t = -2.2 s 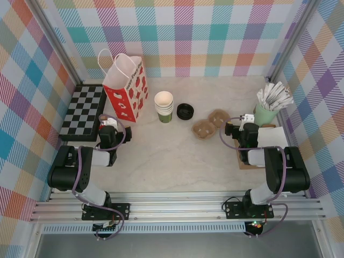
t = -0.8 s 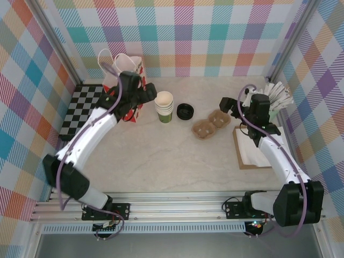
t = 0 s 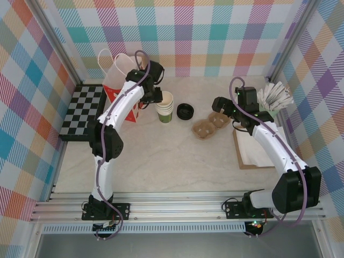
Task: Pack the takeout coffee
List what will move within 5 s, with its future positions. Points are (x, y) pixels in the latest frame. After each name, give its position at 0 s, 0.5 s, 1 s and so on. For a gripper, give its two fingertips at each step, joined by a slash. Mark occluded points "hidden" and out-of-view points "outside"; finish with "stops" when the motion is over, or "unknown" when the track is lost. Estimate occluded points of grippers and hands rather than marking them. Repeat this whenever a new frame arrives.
green paper cup: (164, 103) (163, 104) (163, 103) (164, 101) (164, 92) (161, 103) (166, 144) (170, 144) stops
robot's left gripper: (150, 101)/(157, 101) (153, 102)/(154, 102) (154, 99)/(154, 99) (155, 98)/(155, 98) (154, 90)/(154, 90) (151, 105)/(151, 105) (160, 138)/(160, 138) (162, 138)/(163, 138) (163, 137)/(167, 138) (162, 135)/(168, 136) (157, 128)/(167, 129)
robot's right gripper: (216, 104)/(233, 110) (215, 106)/(233, 112) (212, 105)/(230, 110) (207, 105)/(226, 109) (198, 104)/(215, 108) (191, 103)/(203, 107) (185, 108)/(193, 117) (185, 113)/(189, 122) (184, 114)/(187, 122) (185, 116)/(187, 119) (188, 115)/(189, 116)

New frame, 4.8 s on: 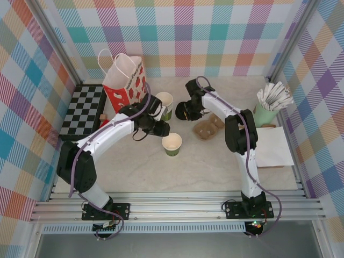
black cup lid: (184, 110) (188, 104) (185, 108) (182, 111) (180, 112) (182, 108) (181, 103) (182, 102) (177, 101) (169, 98) (162, 109)
robot's left gripper: (160, 131)/(167, 132) (153, 122)/(167, 122) (164, 110)/(176, 109) (170, 109)/(182, 112) (174, 109)/(176, 110) (174, 106)/(176, 107) (175, 105)/(176, 105) (176, 105)/(177, 104) (163, 104)/(175, 99) (142, 92)/(158, 88) (145, 107)/(154, 104)
robot's right gripper: (187, 116)/(187, 118) (192, 112)/(192, 113) (191, 110)/(192, 110) (187, 111)/(188, 111) (185, 112)/(186, 112) (183, 105)/(199, 110) (183, 108)/(193, 115) (184, 108)/(186, 109) (184, 101)/(186, 101) (176, 90)/(177, 88) (165, 106)/(165, 105)

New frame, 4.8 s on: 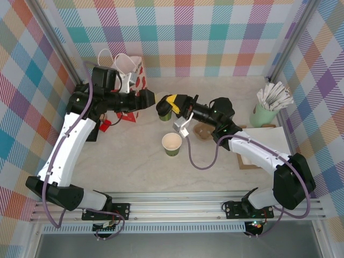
black cup lid: (164, 105) (160, 113) (160, 112) (157, 112) (155, 115) (162, 128) (168, 139) (171, 138) (172, 140) stops
robot's left gripper: (143, 104)/(155, 100) (151, 111)/(157, 108) (149, 116)/(154, 113) (153, 115)/(154, 114) (143, 115)/(143, 115) (156, 135)/(156, 135) (162, 138)/(162, 138) (164, 138)/(164, 138) (167, 139)/(167, 139) stops
robot's right gripper: (168, 100)/(168, 99) (161, 110)/(161, 109) (161, 108)/(161, 107) (159, 108)/(159, 107) (176, 112)/(188, 88) (198, 127)/(212, 133) (184, 139)/(192, 145) (180, 139)/(187, 144) (179, 141)/(185, 145) (180, 141)/(185, 144) (184, 140)/(189, 142)

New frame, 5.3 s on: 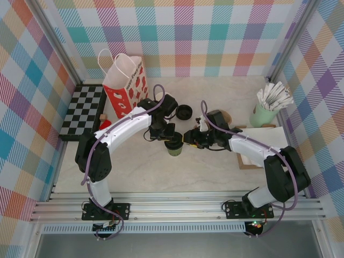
green paper cup: (174, 145) (174, 144) (173, 144) (173, 145) (173, 145) (174, 146) (174, 145) (175, 146) (173, 142) (171, 136) (170, 136)
black cup lid: (174, 141) (174, 140) (173, 141) (173, 141) (173, 142) (174, 142) (174, 142) (174, 143) (173, 138) (171, 133) (169, 133)
robot's left gripper: (168, 140)/(168, 140) (168, 140)/(168, 140) (166, 138)/(166, 138) (168, 136)/(168, 136) (168, 137)/(168, 137) (169, 139)/(169, 139) (168, 138)/(168, 138) (169, 138)/(169, 138) (168, 136)/(168, 136) (165, 132)/(165, 132) (163, 134)/(163, 134)
robot's right gripper: (182, 141)/(187, 143) (183, 142)/(185, 142) (185, 138)/(189, 141) (182, 133)/(186, 136) (181, 136)/(184, 139) (181, 140)/(183, 142) (178, 134)/(182, 136) (174, 134)/(179, 137) (176, 130)/(184, 135) (185, 134)/(197, 142) (178, 138)/(188, 145)

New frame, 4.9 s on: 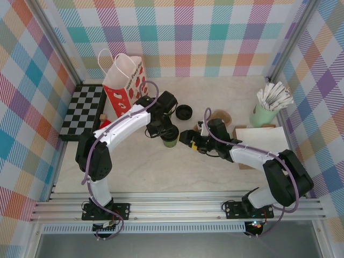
green paper cup: (170, 136) (169, 138) (169, 138) (170, 138) (171, 137) (171, 137) (171, 137) (171, 137) (172, 138) (173, 138) (191, 116)
black cup lid: (169, 133) (168, 135) (168, 134) (169, 134) (171, 134) (171, 133) (171, 133) (171, 133) (172, 134) (173, 135) (192, 112)
robot's left gripper: (163, 133)/(163, 133) (163, 136)/(163, 136) (163, 135)/(163, 135) (164, 134)/(164, 134) (161, 134)/(167, 133) (144, 122)/(164, 116) (131, 134)/(150, 125) (136, 147)/(154, 138) (140, 148)/(157, 139) (139, 147)/(156, 139) (133, 143)/(150, 134)
robot's right gripper: (178, 138)/(189, 145) (175, 138)/(186, 144) (175, 138)/(186, 143) (172, 131)/(183, 137) (173, 133)/(184, 141) (173, 132)/(186, 140) (171, 129)/(186, 128) (167, 134)/(183, 130) (165, 137)/(181, 134) (167, 136)/(178, 134) (186, 112)/(197, 114)

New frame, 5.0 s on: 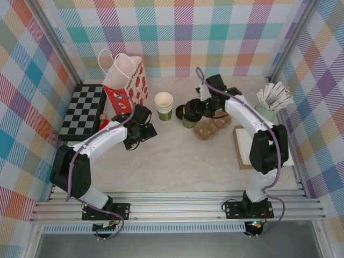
green paper cup: (191, 116) (202, 99) (204, 98) (207, 93) stops
black cup lid: (192, 112) (202, 95) (204, 94) (208, 89) stops
red and white paper bag: (126, 89) (126, 89) (126, 89) (126, 89) (126, 89) (126, 89) (126, 89) (126, 89) (123, 105) (146, 140) (154, 140)
robot's left gripper: (133, 143)/(151, 135) (133, 142)/(150, 133) (132, 144)/(149, 135) (133, 143)/(151, 134) (134, 143)/(151, 135) (111, 114)/(128, 102) (100, 98)/(110, 82) (108, 94)/(113, 87) (102, 105)/(102, 105) (117, 135)/(117, 135) (126, 131)/(126, 131)
robot's right gripper: (186, 113)/(196, 114) (197, 94)/(208, 97) (200, 93)/(210, 97) (203, 86)/(214, 92) (202, 87)/(217, 94) (207, 80)/(223, 88) (214, 103)/(231, 109) (216, 111)/(234, 116) (211, 122)/(228, 124) (208, 123)/(224, 122) (205, 125)/(215, 121)

